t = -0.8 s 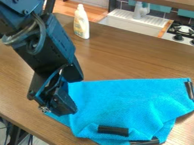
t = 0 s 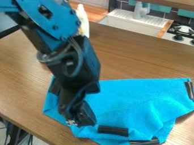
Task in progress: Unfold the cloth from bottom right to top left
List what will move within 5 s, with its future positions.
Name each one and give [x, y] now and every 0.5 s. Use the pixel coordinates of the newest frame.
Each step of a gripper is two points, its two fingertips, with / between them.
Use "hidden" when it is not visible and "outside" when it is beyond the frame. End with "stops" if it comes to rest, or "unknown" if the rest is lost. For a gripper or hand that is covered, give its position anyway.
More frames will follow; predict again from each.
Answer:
blue cloth with black tape: [118, 107] [118, 107] [118, 107] [118, 107] [118, 107] [118, 107] [118, 107] [117, 103] [116, 94] [115, 87] [115, 88]
black robot gripper: [75, 126]/[92, 125] [85, 138]/[100, 137] [92, 143]/[104, 142] [98, 144]/[107, 143] [102, 144]/[111, 142] [102, 144]/[112, 139] [99, 123]/[109, 115] [99, 81]/[107, 77] [99, 56]/[105, 52] [99, 39]/[104, 35] [99, 34]/[105, 30]

